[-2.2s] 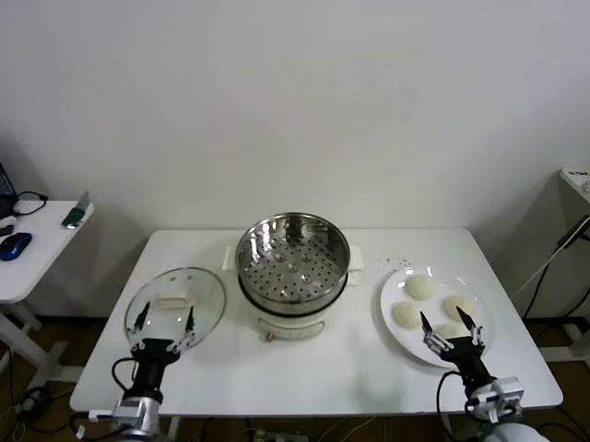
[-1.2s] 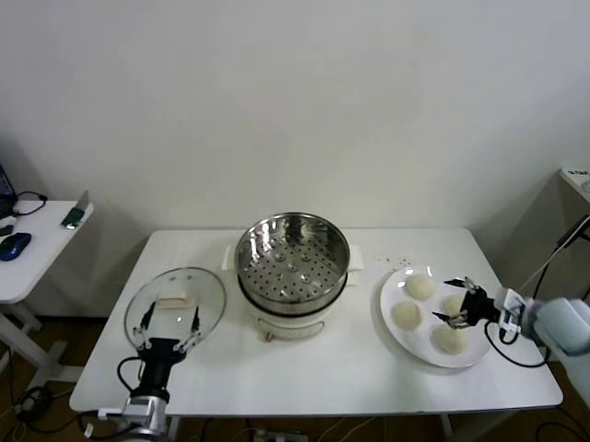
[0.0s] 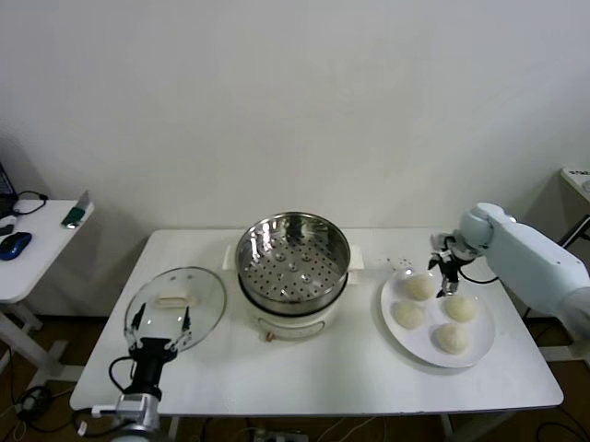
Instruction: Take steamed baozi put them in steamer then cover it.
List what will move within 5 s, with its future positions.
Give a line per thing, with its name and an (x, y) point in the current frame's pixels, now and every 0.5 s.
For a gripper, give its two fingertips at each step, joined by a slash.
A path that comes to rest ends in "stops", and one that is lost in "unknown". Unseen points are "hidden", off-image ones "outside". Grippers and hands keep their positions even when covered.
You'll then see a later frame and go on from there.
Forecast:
white baozi: (419, 286) (419, 286) (417, 287) (424, 267) (380, 222) (324, 208) (302, 227) (292, 245) stops
robot's left gripper: (139, 311)/(181, 314) (136, 315)/(178, 318) (137, 317)/(179, 320) (138, 321)/(180, 325) (143, 327)/(185, 332) (142, 331)/(184, 336) (139, 334)/(181, 339) (138, 337)/(180, 342) (138, 336)/(180, 341) stops
robot's right gripper: (427, 274)/(434, 301) (415, 277)/(423, 303) (416, 279)/(423, 301) (412, 249)/(423, 270) (362, 201)/(386, 218) (295, 208)/(324, 213) (279, 234)/(307, 233) (277, 248)/(306, 247) (281, 235)/(314, 235) (336, 214)/(370, 226) (404, 257)/(426, 285)

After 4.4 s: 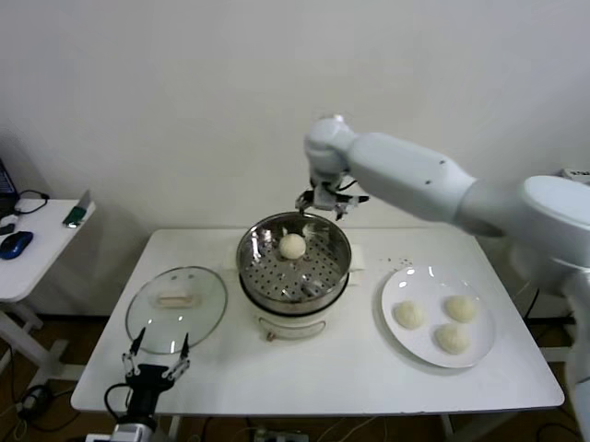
white baozi: (407, 314) (407, 314) (407, 314) (407, 314) (407, 314) (407, 303) (407, 279) (372, 262) (312, 249) (275, 246) (270, 259)
robot's right gripper: (320, 214)/(354, 222) (394, 245)/(420, 271) (421, 290)/(435, 321) (410, 301)/(419, 331) (404, 301)/(413, 330) (404, 304)/(412, 329) (406, 279)/(413, 304) (373, 211)/(378, 236) (295, 213)/(299, 239) (264, 246)/(270, 271) (262, 255)/(269, 283)

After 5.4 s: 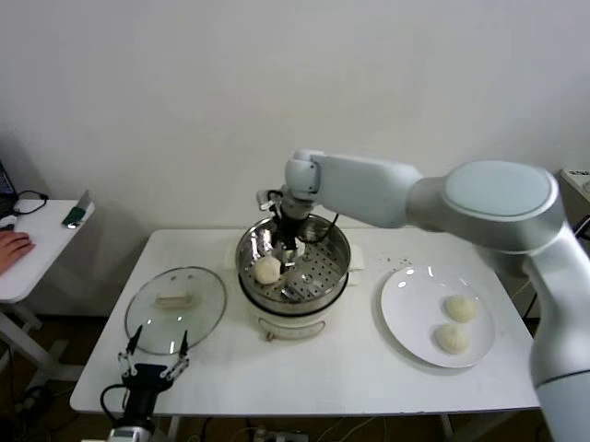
white baozi: (451, 338) (451, 338) (451, 338) (451, 338) (449, 335) (444, 324) (422, 288) (372, 250) (315, 264) (297, 283) (295, 286)
robot's left gripper: (137, 334)/(180, 338) (136, 333)/(179, 338) (135, 336)/(178, 341) (134, 339)/(177, 344) (132, 343)/(175, 347) (132, 343)/(175, 347) (133, 345)/(176, 349) (138, 345)/(181, 350) (137, 344)/(180, 349) (139, 341)/(182, 346) (139, 339)/(182, 345)
robot's right gripper: (276, 242)/(285, 271) (353, 238)/(365, 268) (420, 286)/(434, 318) (440, 319)/(455, 351) (443, 325)/(457, 357) (442, 325)/(455, 352) (413, 274)/(432, 298) (346, 231)/(374, 245) (292, 261)/(323, 264) (280, 289)/(312, 287) (276, 279)/(312, 278)

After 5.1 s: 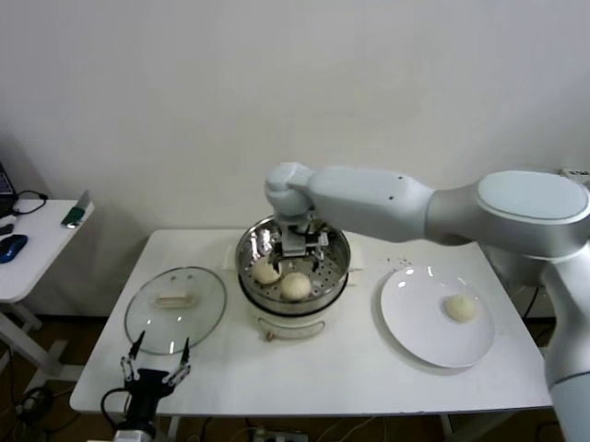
white baozi: (459, 308) (459, 308) (459, 308) (459, 308) (459, 307) (457, 306) (430, 277) (397, 240) (358, 214) (321, 235) (317, 257)
robot's left gripper: (139, 339)/(182, 345) (144, 333)/(186, 340) (147, 331)/(189, 338) (144, 331)/(187, 337) (144, 332)/(186, 338) (143, 333)/(185, 339) (143, 334)/(185, 340) (150, 330)/(192, 337) (154, 322)/(196, 328) (149, 317)/(192, 324) (150, 315)/(192, 322)
robot's right gripper: (280, 271)/(315, 271) (346, 225)/(372, 249) (427, 259)/(439, 290) (460, 295)/(470, 326) (461, 295)/(469, 324) (453, 296)/(461, 322) (452, 293)/(460, 316) (421, 235)/(426, 258) (354, 202)/(359, 226) (318, 225)/(324, 249) (316, 248)/(322, 271)

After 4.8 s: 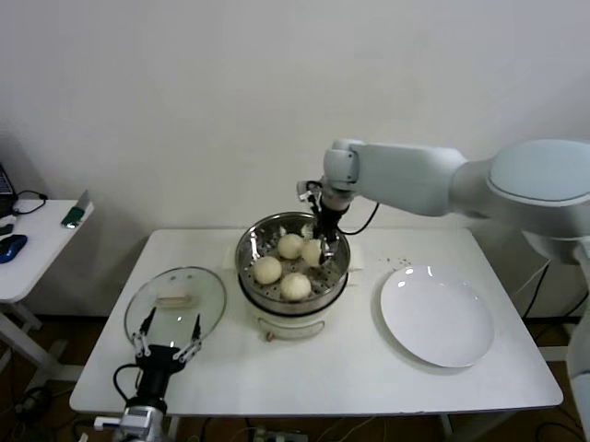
white baozi: (315, 252) (319, 264) stops
robot's left gripper: (150, 315)/(192, 322) (150, 315)/(192, 322) (150, 315)/(192, 322) (146, 316)/(189, 323) (141, 314)/(184, 321) (147, 299)/(183, 317) (172, 298)/(179, 321) (174, 290)/(173, 312) (168, 286)/(167, 307) (164, 276)/(165, 297) (167, 279)/(169, 291)
robot's right gripper: (315, 241)/(321, 264) (317, 250)/(324, 276) (317, 241)/(325, 269) (322, 222)/(326, 253) (335, 204)/(322, 236) (385, 201)/(356, 221) (443, 248)/(409, 255) (480, 298)/(444, 299) (488, 314)/(451, 315) (479, 313)/(443, 316) (466, 308)/(431, 313)

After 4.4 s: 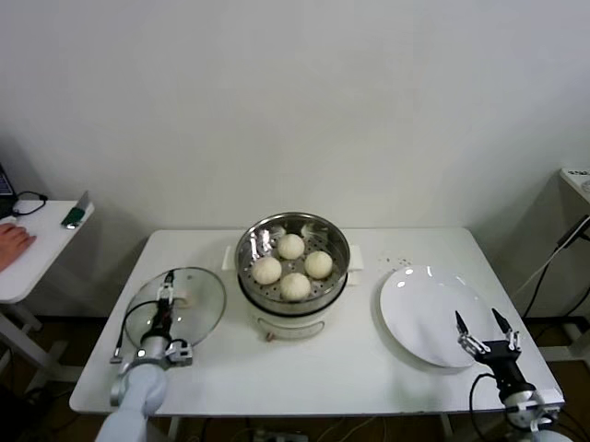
glass lid with cream handle: (175, 310) (169, 305) (163, 300) (157, 296) (141, 278) (178, 259) (242, 242) (289, 244) (293, 251) (293, 255) (292, 257)
robot's left gripper: (165, 278)/(165, 299) (167, 277)/(169, 292) (167, 283)/(167, 285) (151, 273)/(152, 275) (124, 256)/(125, 258) (156, 230)/(157, 233) (225, 212)/(227, 215) (276, 214)/(277, 216) (287, 223)/(287, 225) (289, 226)/(289, 229) (285, 229)/(285, 232)
robot's right gripper: (482, 314)/(445, 316) (468, 309)/(433, 314) (460, 301)/(426, 307) (460, 291)/(425, 298) (453, 284)/(420, 290) (442, 278)/(411, 285) (439, 275)/(409, 282) (445, 276)/(414, 283) stops

